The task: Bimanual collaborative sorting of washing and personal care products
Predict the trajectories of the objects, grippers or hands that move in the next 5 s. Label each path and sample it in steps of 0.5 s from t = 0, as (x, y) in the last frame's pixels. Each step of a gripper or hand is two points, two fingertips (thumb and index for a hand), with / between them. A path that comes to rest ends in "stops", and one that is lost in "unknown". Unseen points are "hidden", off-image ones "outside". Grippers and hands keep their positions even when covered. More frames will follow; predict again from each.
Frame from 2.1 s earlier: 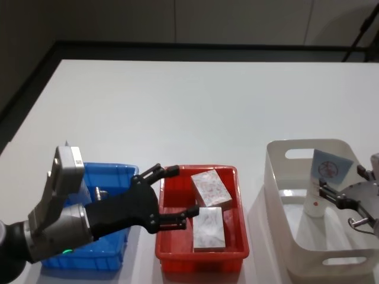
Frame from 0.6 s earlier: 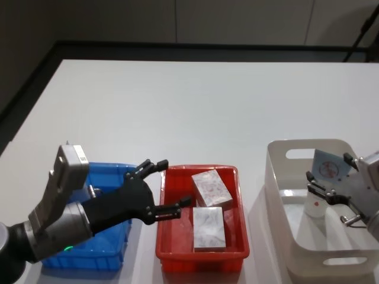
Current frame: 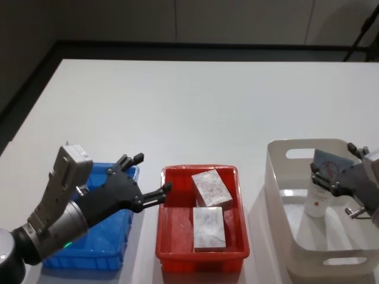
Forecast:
left gripper: (142, 157)/(170, 186) (120, 152)/(152, 175) (96, 149)/(131, 169) (89, 148)/(125, 167) (86, 148)/(123, 166) stops

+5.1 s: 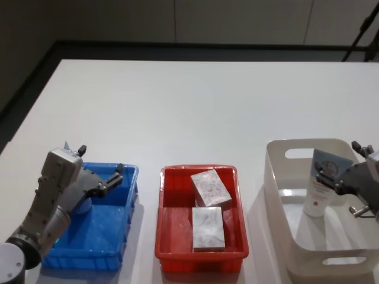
human hand: outside outside outside outside outside outside outside outside outside (197, 32)/(205, 33) (177, 24)/(181, 29)

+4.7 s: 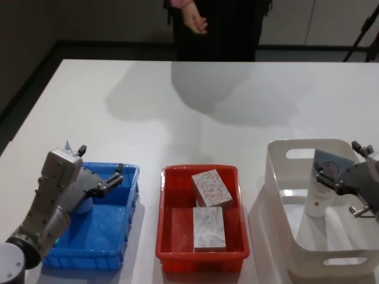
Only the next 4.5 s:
human hand: (197, 32)/(205, 33) (163, 19)/(166, 27) (143, 11)/(142, 23) outside outside outside outside (180, 39)/(184, 42) stops

